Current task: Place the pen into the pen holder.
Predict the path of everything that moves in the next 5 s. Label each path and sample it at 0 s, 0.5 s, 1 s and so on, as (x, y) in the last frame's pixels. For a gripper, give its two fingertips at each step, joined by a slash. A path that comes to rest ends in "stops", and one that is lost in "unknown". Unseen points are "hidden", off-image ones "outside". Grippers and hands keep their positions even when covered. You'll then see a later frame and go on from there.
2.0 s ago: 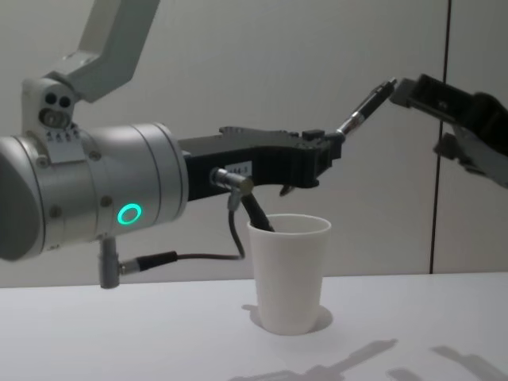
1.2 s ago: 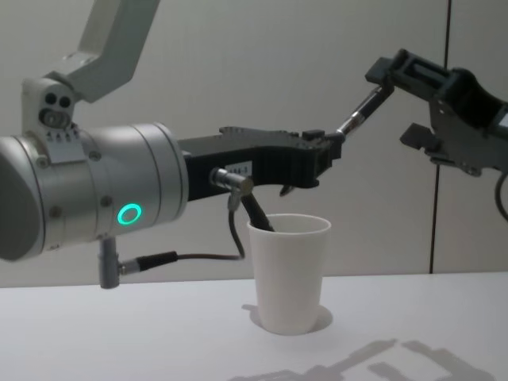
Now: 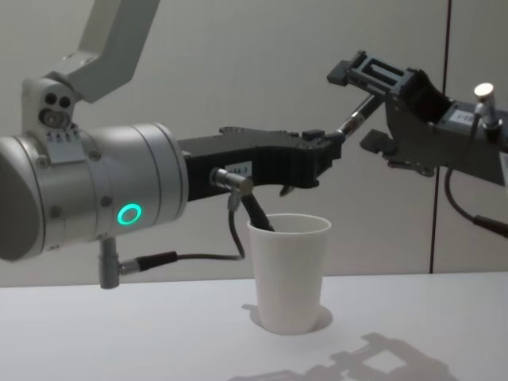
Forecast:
black and silver pen: (339, 137) (339, 137) (339, 137) (339, 137) (339, 137) (338, 136) (338, 135) (339, 134) (339, 133) (351, 129) (374, 120)
left gripper: (337, 145)/(317, 139) (337, 145)/(317, 139) (337, 145)/(317, 139) (337, 145)/(317, 139) (337, 145)/(317, 139) (337, 145)/(317, 139) (345, 147)/(311, 138) (355, 149)/(303, 136) (364, 151)/(295, 135) (371, 153)/(287, 133) (371, 153)/(287, 133)
right gripper: (334, 74)/(367, 141) (324, 75)/(356, 144) (324, 73)/(357, 142) (329, 67)/(361, 139) (333, 71)/(358, 133) (340, 86)/(358, 120) (343, 91)/(359, 116) (345, 93)/(358, 115) (346, 95)/(358, 113) (356, 90)/(368, 107) (373, 82)/(387, 95)

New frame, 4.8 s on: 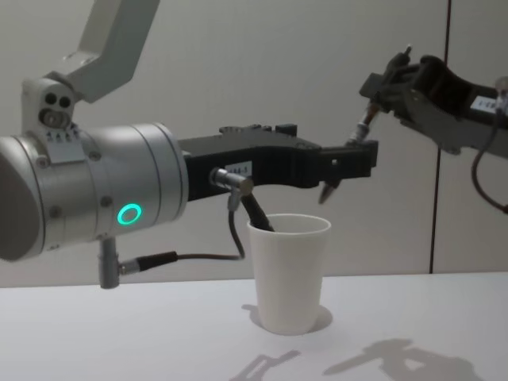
black and silver pen: (365, 125) (387, 113) (360, 123) (328, 139) (301, 179) (285, 255) (279, 254) stops
left gripper: (371, 153)/(287, 133) (371, 153)/(287, 133) (371, 153)/(287, 133) (371, 153)/(287, 133) (371, 153)/(287, 133) (371, 153)/(287, 133) (371, 153)/(287, 133) (371, 153)/(287, 133) (362, 157)/(279, 137) (316, 176)/(238, 152) (275, 192)/(199, 165)
right gripper: (367, 86)/(380, 101) (383, 76)/(397, 86) (352, 92)/(367, 98) (320, 112)/(336, 114) (294, 140)/(316, 139) (277, 158)/(322, 151) (271, 158)/(326, 151) (291, 144)/(336, 137) (324, 127)/(377, 128) (345, 150)/(402, 148) (371, 173)/(434, 168)

